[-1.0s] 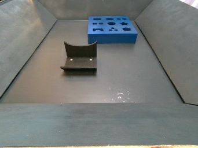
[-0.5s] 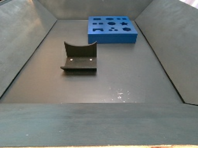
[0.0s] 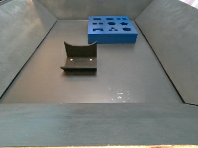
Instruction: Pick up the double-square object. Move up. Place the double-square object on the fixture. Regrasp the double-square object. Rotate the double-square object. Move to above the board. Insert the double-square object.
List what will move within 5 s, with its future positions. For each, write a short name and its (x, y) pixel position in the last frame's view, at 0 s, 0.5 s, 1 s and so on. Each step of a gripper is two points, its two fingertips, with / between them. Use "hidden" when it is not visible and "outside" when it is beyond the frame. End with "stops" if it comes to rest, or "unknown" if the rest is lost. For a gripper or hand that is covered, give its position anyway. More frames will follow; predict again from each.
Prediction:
purple double-square peg: (99, 0) (98, 0) (99, 0) (99, 0) (99, 3) (99, 7) (100, 11) (99, 12) (99, 13) (99, 16) (98, 23)
gripper: outside outside outside outside (95, 1)/(102, 2) (96, 5)/(103, 6) (97, 10)/(104, 11) (95, 11)/(102, 11) (95, 11)/(103, 12) (94, 14)/(101, 14) (91, 18)/(106, 19)

